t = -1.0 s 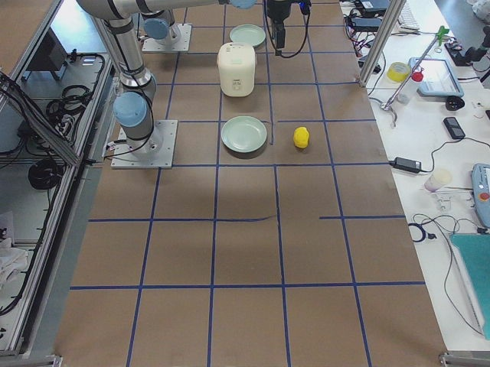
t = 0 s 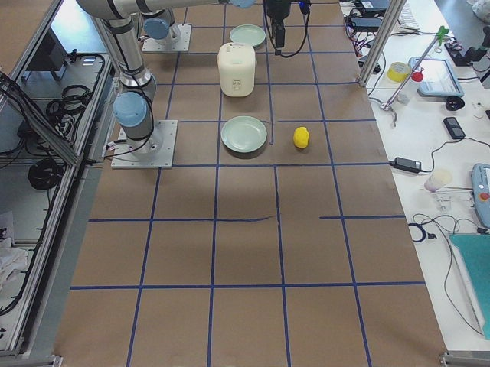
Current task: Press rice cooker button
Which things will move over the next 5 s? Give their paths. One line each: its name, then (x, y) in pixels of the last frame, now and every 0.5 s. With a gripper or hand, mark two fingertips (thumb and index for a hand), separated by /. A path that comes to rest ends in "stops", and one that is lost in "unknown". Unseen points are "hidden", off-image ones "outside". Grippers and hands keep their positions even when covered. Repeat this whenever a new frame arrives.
white rice paddle: hidden (88, 23) (69, 46) hidden hidden hidden hidden hidden hidden hidden hidden
black robot gripper: (277, 55)/(279, 55) (277, 54)/(279, 54) (276, 54)/(279, 54) (273, 54)/(275, 54) (266, 55)/(268, 55) (257, 56)/(260, 56) (248, 58)/(250, 58) (238, 59)/(241, 59) (240, 57)/(242, 57) (242, 54)/(244, 54) (255, 56)/(257, 56)
human hand on the left: outside (83, 14)/(80, 15) (68, 33)/(63, 36) outside outside outside outside outside outside outside outside

